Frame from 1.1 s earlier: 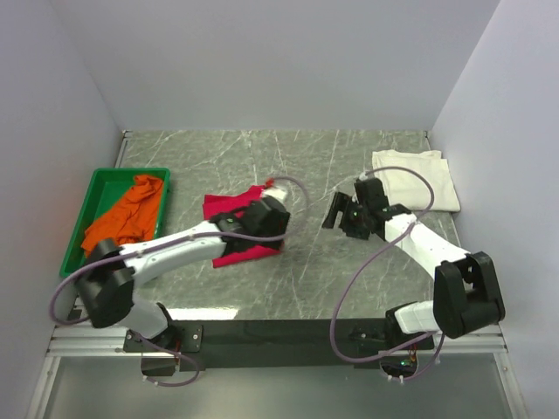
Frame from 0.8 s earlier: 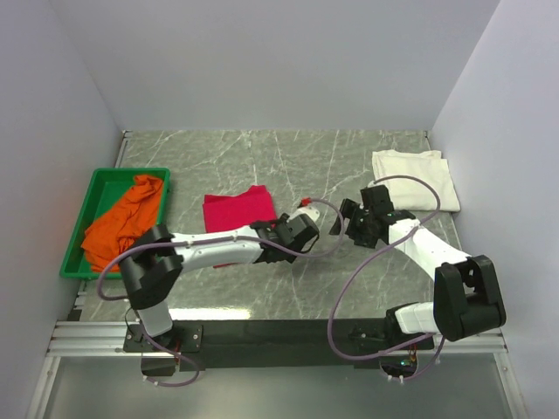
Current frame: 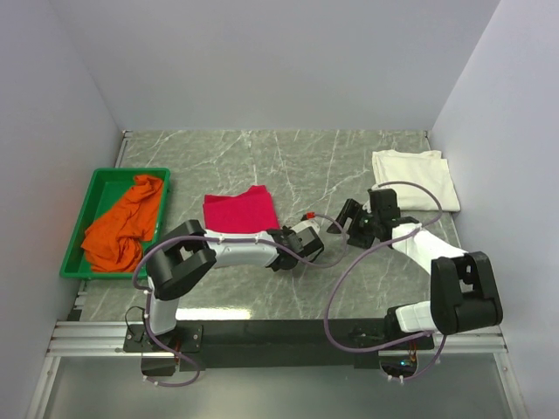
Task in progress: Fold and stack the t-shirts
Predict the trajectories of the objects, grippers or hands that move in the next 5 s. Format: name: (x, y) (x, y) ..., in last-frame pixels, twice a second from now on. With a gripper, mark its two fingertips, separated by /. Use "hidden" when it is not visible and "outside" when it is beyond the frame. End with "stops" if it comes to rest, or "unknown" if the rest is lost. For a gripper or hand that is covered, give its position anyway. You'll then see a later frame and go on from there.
folded red t-shirt: (242, 225) (244, 227) (245, 228) (248, 229) (279, 216) (330, 192) (368, 184) (391, 182) (404, 180) stops
robot's left gripper: (274, 250)/(274, 250) (275, 247)/(275, 247) (276, 249)/(276, 249) (277, 244)/(287, 250) (241, 201)/(270, 206) (166, 197)/(194, 187) (159, 197)/(186, 185) stops
robot's right gripper: (329, 230)/(346, 240) (295, 226)/(308, 238) (254, 226)/(265, 235) (265, 235)/(265, 235) (302, 218)/(302, 218) (351, 180)/(351, 180) (388, 181)/(389, 181) (416, 172)/(416, 172) (429, 175)/(429, 175) (427, 182)/(429, 182) (429, 186)/(443, 189)

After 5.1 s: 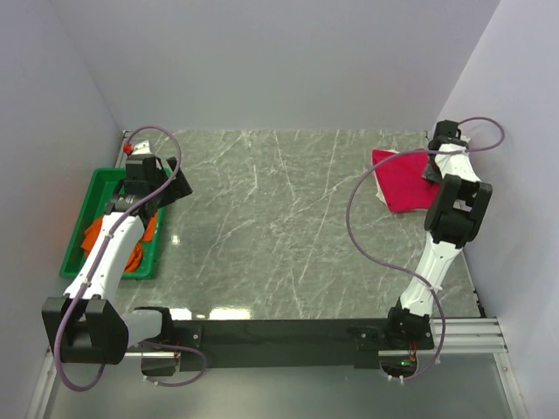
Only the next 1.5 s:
robot's left gripper: (160, 198)/(187, 186) (156, 195)/(184, 183) (125, 188)/(154, 169) (74, 235)/(95, 210)
robot's right gripper: (434, 185)/(449, 190) (445, 182)/(460, 194) (442, 143)/(460, 161) (434, 187)/(464, 200)

